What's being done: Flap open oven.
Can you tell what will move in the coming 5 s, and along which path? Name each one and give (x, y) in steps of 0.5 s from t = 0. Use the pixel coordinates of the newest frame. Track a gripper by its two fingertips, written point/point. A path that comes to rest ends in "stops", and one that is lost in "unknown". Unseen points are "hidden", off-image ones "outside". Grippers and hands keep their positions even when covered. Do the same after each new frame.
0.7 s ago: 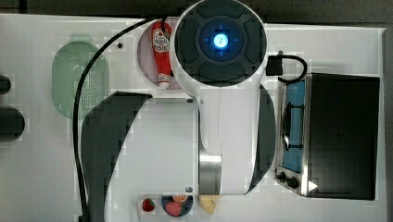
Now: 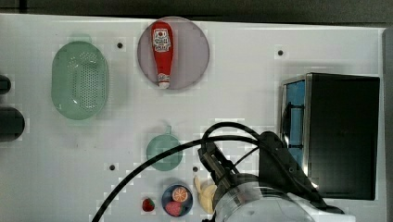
blue toaster oven door: (294, 126) (294, 126) (294, 126) (294, 126) (294, 126) (294, 126) (294, 126) (294, 126) (286, 126) (272, 124) (260, 124)
gripper: (244, 198)/(215, 157) (232, 176)/(223, 163) (259, 173)/(248, 161) (317, 166)/(304, 159) (323, 135)/(311, 133) (309, 136)/(297, 135) (303, 129)/(292, 128) (305, 129)/(294, 129) (288, 128)/(278, 128) (262, 125)/(253, 126) (240, 128)/(233, 129)

